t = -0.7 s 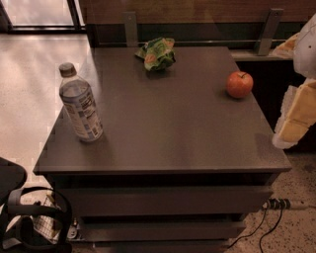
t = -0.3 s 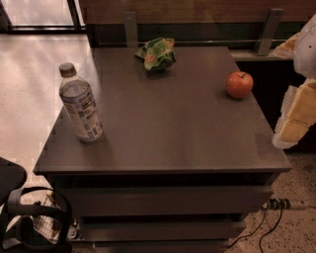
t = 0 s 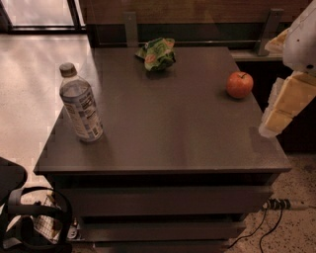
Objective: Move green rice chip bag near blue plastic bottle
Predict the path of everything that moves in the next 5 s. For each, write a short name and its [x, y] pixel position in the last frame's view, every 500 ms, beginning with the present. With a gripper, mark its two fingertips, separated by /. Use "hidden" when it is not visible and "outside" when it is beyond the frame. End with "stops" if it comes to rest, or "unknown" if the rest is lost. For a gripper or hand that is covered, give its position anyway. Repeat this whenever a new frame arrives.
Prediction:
robot gripper: [266, 132]/[267, 47] [234, 110]/[251, 35] [208, 88]/[238, 21] [193, 78]/[226, 20] [187, 74]/[220, 21] [184, 72]/[216, 22] [174, 67]/[205, 25] [164, 66]/[192, 30] [155, 70]/[183, 36] [147, 72]/[174, 42] [143, 71]/[164, 46]

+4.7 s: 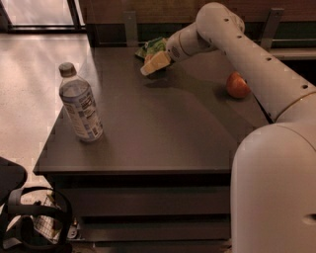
green rice chip bag: [156, 53] [153, 53] [150, 52] [148, 51] [147, 50] [151, 36] [162, 26] [177, 18] [179, 33] [176, 59] [162, 82]
robot gripper: [144, 72]/[170, 43] [143, 70]/[161, 48] [143, 68]/[152, 53] [142, 66]/[145, 57] [142, 63]/[145, 55] [147, 51]/[149, 43] [160, 43]/[163, 34] [178, 36]/[180, 26] [185, 50]/[186, 40] [187, 74]/[186, 63] [177, 95]/[176, 84]

